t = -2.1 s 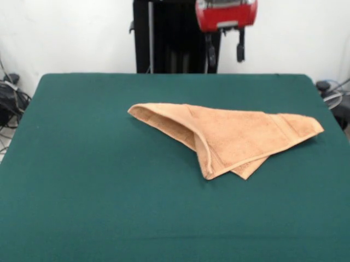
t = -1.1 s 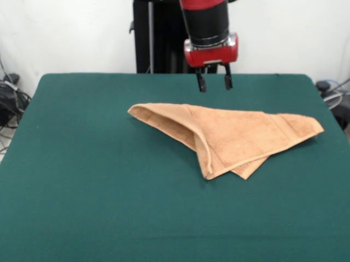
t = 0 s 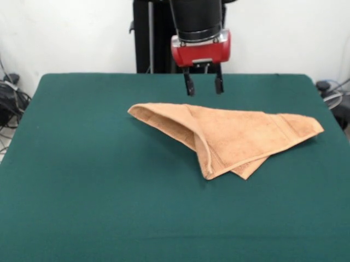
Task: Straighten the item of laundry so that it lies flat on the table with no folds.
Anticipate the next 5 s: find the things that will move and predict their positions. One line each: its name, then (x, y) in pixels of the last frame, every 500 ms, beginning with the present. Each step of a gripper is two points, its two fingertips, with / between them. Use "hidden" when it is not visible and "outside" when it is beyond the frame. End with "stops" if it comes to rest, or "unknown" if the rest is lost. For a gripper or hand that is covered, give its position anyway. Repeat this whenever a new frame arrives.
gripper: (219, 93)/(198, 95) (211, 103)/(189, 106) (215, 118)/(193, 121) (220, 123)/(199, 126) (218, 129)/(197, 132) (215, 138)/(194, 141) (216, 143)/(196, 146) (218, 144)/(198, 147) (210, 145)/(210, 145) (211, 145)/(211, 145) (206, 141)/(206, 141)

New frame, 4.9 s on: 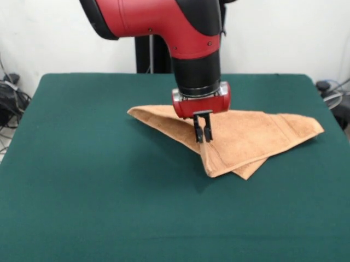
orange towel: (228, 135) (228, 135) (228, 135) (227, 133) (224, 134) (216, 142) (206, 153) (195, 164) (181, 170) (171, 174) (164, 181)
gripper: (208, 143)/(208, 143) (201, 140)/(201, 140) (205, 139)/(205, 139) (197, 124)/(197, 124) (185, 117)/(185, 117) (158, 111)/(158, 111) (139, 112)/(139, 112) (129, 120)/(129, 120) (113, 130)/(113, 130) (101, 140)/(101, 140) (95, 151)/(95, 151)

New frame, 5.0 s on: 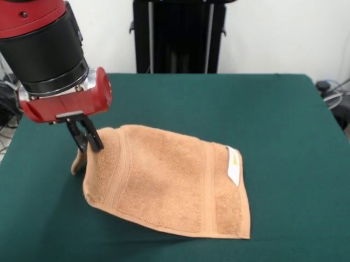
orange towel: (164, 181) (155, 187) (135, 195) (79, 170) (83, 140) (115, 130) (125, 124) (114, 122) (81, 118) (60, 118) (44, 107)
gripper: (95, 152)/(95, 152) (86, 160)/(86, 160) (66, 152)/(66, 152) (21, 82)/(21, 82) (67, 49)/(67, 49) (122, 48)/(122, 48) (114, 38)/(114, 38) (95, 37)/(95, 37) (50, 28)/(50, 28) (21, 23)/(21, 23) (10, 2)/(10, 2)

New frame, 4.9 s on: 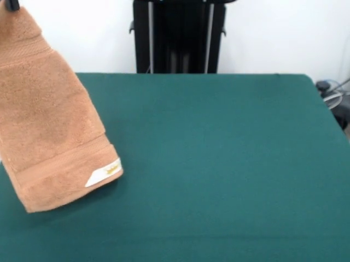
orange towel: (44, 112) (49, 89) (67, 69) (61, 73) (55, 85) (64, 122) (79, 152) (118, 147) (139, 150) (146, 156) (162, 159)
gripper: (8, 10)/(8, 10) outside outside outside outside (47, 23)/(47, 23) (105, 67)/(105, 67) (179, 80)/(179, 80) (195, 79)/(195, 79) (190, 91)/(190, 91) (218, 111)/(218, 111)

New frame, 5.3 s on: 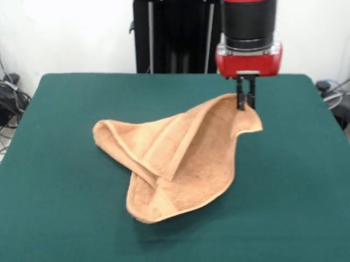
orange towel: (182, 158) (188, 157) (197, 159) (201, 166) (201, 170) (212, 169) (219, 167) (223, 170) stops
gripper: (247, 110)/(247, 110) (253, 110)/(253, 110) (256, 110)/(256, 110) (275, 115)/(275, 115) (273, 119)/(273, 119) (293, 118)/(293, 118) (300, 116)/(300, 116) (304, 120)/(281, 115) (294, 121)/(272, 116) (232, 112)/(213, 106) (179, 115)/(162, 108)

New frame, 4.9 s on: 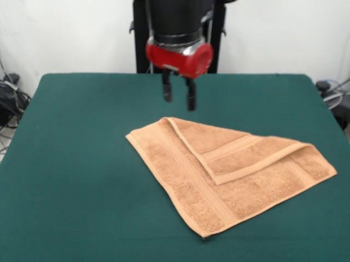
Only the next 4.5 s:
gripper: (190, 109)/(172, 103) (163, 133)/(147, 126) (170, 142)/(153, 136) (171, 139)/(153, 133) (171, 144)/(153, 138) (173, 149)/(156, 143) (181, 150)/(163, 145) (188, 150)/(170, 146) (188, 149)/(169, 144) (192, 148)/(174, 144)

